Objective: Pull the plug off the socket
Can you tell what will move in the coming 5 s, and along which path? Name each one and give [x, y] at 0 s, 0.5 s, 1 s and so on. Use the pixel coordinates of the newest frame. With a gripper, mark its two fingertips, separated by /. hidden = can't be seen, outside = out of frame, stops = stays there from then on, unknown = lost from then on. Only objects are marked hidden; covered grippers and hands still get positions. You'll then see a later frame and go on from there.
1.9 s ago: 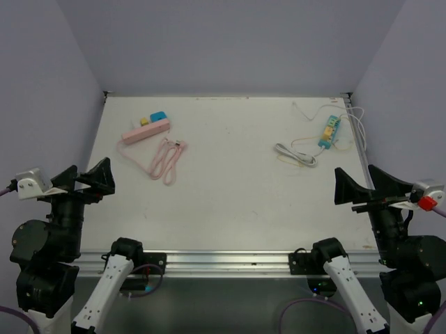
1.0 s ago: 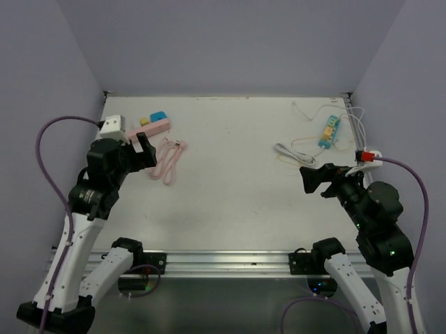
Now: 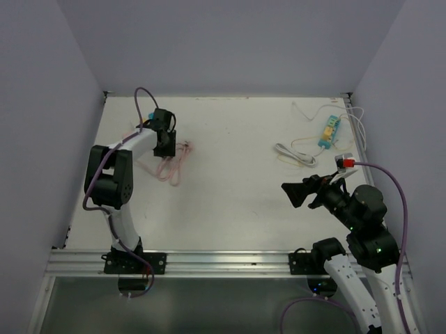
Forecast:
pink power strip: [146, 131] [146, 129] [178, 162] [186, 169] [187, 170] [187, 170] [187, 170] [188, 170] [190, 170] [200, 172] [207, 173]
pink bundled cord: [172, 163] [204, 171] [239, 195] [246, 196] [247, 196] [247, 196] [247, 196] [247, 196] [247, 196] [256, 194] [259, 192]
white plug adapter: [134, 125] [135, 134] [167, 169] hidden [176, 177] [176, 177] hidden hidden hidden [192, 180] [200, 182]
yellow plug adapter: [144, 122] [137, 124] [167, 159] [176, 165] [178, 166] [178, 166] [178, 166] hidden hidden [192, 168] [199, 171]
blue plug adapter: [157, 117] [139, 114] [166, 148] [176, 154] [177, 155] [177, 155] [178, 155] [178, 155] [179, 154] [189, 157] [194, 159]
robot's left gripper: [165, 156]/[173, 156] [200, 170]/[202, 170] [253, 196]/[258, 196] [251, 183]/[272, 186] [202, 142]/[226, 140] [142, 164]/[165, 157] [134, 184]/[154, 172] [134, 184]/[151, 172] [134, 184]/[152, 172] [139, 183]/[156, 172] [161, 188]/[175, 178]
robot's right gripper: [283, 183]/[303, 178] [283, 184]/[302, 179] [283, 185]/[303, 180] [287, 183]/[309, 178] [282, 177]/[303, 175] [241, 186]/[262, 181] [180, 188]/[204, 178] [176, 186]/[197, 179] [179, 184]/[194, 180] [203, 187]/[210, 186] [214, 191]/[220, 190]

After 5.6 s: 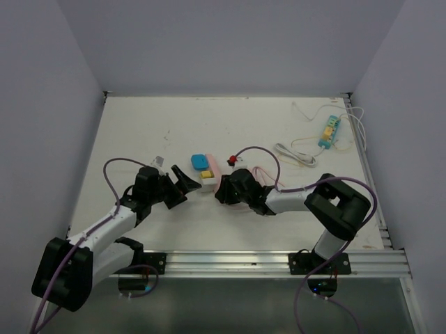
pink power strip: [216, 175] [217, 175] [218, 175] [218, 175] [218, 175] [215, 175] [214, 175] [213, 174] [217, 172] [226, 168] [235, 164]
yellow plug adapter: [206, 175] [207, 174] [208, 173] [208, 173] [208, 173] [206, 175] [204, 174] [203, 173] [208, 171] [217, 166] [226, 161]
blue plug adapter: [199, 162] [200, 162] [201, 161] [201, 161] [201, 161] [196, 163] [194, 163] [194, 161] [200, 159] [211, 152] [223, 146]
robot's left gripper: [186, 197]/[200, 185] [192, 190]/[206, 178] [197, 189]/[211, 178] [202, 185]/[212, 178] [202, 185]/[211, 179] [200, 187]/[209, 180] [198, 187]/[207, 180] [197, 187]/[204, 180] [193, 183]/[201, 175] [179, 175]/[188, 167] [151, 151]/[164, 145]
robot's right gripper: [216, 195]/[222, 194] [216, 194]/[222, 194] [217, 194]/[222, 194] [216, 195]/[222, 194] [217, 195]/[222, 194] [216, 195]/[221, 195] [215, 195]/[221, 195] [214, 194]/[219, 194] [229, 181]/[234, 182] stops

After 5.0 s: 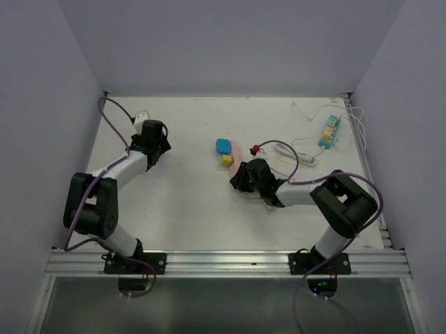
pink power strip: [236, 164] [233, 166] [231, 167] [228, 169] [222, 173] [220, 174] [220, 174] [219, 174] [215, 175] [216, 174] [230, 165]
yellow plug adapter: [226, 161] [223, 163] [221, 165] [217, 168] [212, 173] [210, 175] [210, 175] [209, 176] [206, 177] [202, 175] [193, 164]
blue plug adapter: [223, 146] [220, 148] [216, 151] [212, 154] [205, 159] [203, 161] [203, 161] [201, 161] [197, 162] [198, 161] [217, 148]
robot's left gripper: [150, 150]/[163, 144] [148, 148]/[161, 141] [147, 149]/[167, 138] [171, 161]/[190, 154] [197, 180]/[213, 172] [199, 178]/[215, 169] [203, 177]/[214, 171] [205, 176]/[212, 171] [200, 177]/[207, 172] [197, 177]/[203, 171] [186, 167]/[192, 161]
robot's right gripper: [232, 181]/[237, 182] [231, 182]/[237, 182] [231, 183]/[236, 183] [227, 187]/[232, 187] [222, 193]/[227, 192] [221, 194]/[226, 193] [221, 194]/[226, 193] [220, 194]/[226, 193] [218, 195]/[223, 194] [217, 194]/[222, 194] [228, 183]/[233, 183]

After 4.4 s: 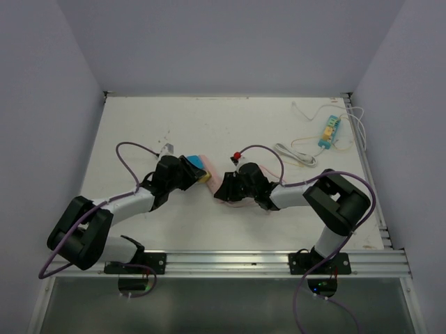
pink power strip: [213, 176] [228, 166] [232, 164] [232, 164] [232, 165] [233, 167] [231, 173] [229, 180] [230, 180] [230, 181] [230, 184]
yellow plug adapter: [203, 177] [197, 166] [172, 151] hidden hidden hidden hidden hidden [174, 146] stops
blue plug adapter: [194, 164] [215, 149] [220, 147] [220, 147] [219, 148] [220, 152] [216, 160] [210, 169] stops
robot's left gripper: [198, 177]/[204, 172] [191, 168]/[197, 162] [163, 155]/[171, 149] [166, 138]/[175, 134] [168, 140]/[178, 136] [165, 151]/[183, 144] [185, 161]/[202, 153] [194, 174]/[209, 166] [176, 169]/[192, 161] [171, 178]/[188, 170] [173, 179]/[190, 171]
robot's right gripper: [217, 195]/[222, 194] [227, 183]/[232, 184] [230, 182]/[235, 183] [230, 182]/[236, 183] [230, 182]/[236, 183] [233, 185]/[238, 185] [234, 193]/[239, 193] [230, 198]/[241, 195] [227, 197]/[243, 191] [220, 184]/[233, 178] [225, 186]/[231, 183]

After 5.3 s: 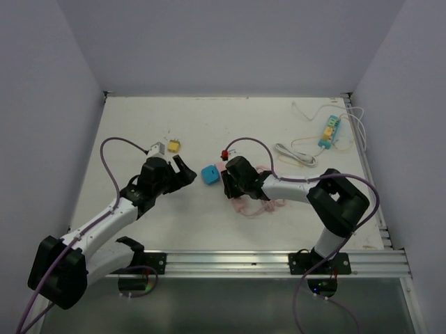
blue plug adapter: [210, 175] [209, 176] [206, 176] [207, 175] [205, 175] [195, 170] [182, 164] [176, 166] stops
robot's left gripper: [178, 181]/[195, 174] [190, 182]/[205, 174] [198, 182]/[209, 175] [205, 176]/[209, 174] [206, 175]/[208, 173] [201, 172]/[203, 170] [182, 166]/[184, 164] [174, 170]/[179, 164] [160, 170]/[173, 158] [131, 151]/[153, 142] [119, 167]/[143, 160]
robot's right gripper: [226, 191]/[232, 189] [223, 195]/[228, 194] [219, 196]/[224, 195] [219, 196]/[224, 195] [219, 195]/[224, 194] [222, 190]/[227, 190] [227, 188]/[233, 188] [229, 190]/[235, 189] [231, 194]/[241, 193] [240, 180]/[263, 176] [259, 196]/[277, 193]

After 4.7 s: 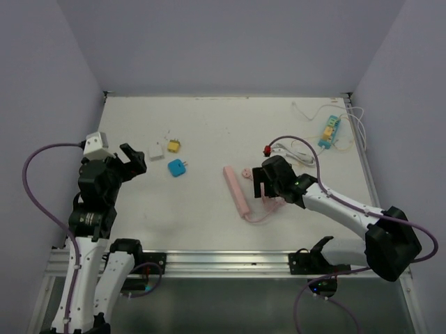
pink power strip: [236, 191] [236, 191] [194, 198] [173, 198] [153, 199] stops
pink bundled cord: [267, 193] [266, 194] [212, 202] [194, 202] [177, 202] stops
teal power strip with plugs: [330, 132] [330, 132] [330, 132] [330, 132] [330, 132] [330, 132] hidden [330, 132] [321, 141] [300, 158] [279, 175]
white bundled cord: [295, 155] [295, 155] [295, 155] [295, 155] [295, 155] [295, 155] [295, 155] [295, 154] [278, 161] [259, 185] [249, 218]
robot's left gripper: [118, 160]/[142, 153] [122, 171]/[146, 164] stops
robot's right gripper: [256, 190]/[277, 187] [260, 197]/[262, 197] [206, 206]/[209, 206] [166, 206]/[175, 203] [169, 192]/[188, 183] [264, 140]/[286, 144] [308, 141]/[323, 150] [298, 150]/[311, 159] [284, 164]/[290, 166] [254, 194]/[261, 193] [258, 225]/[269, 221]

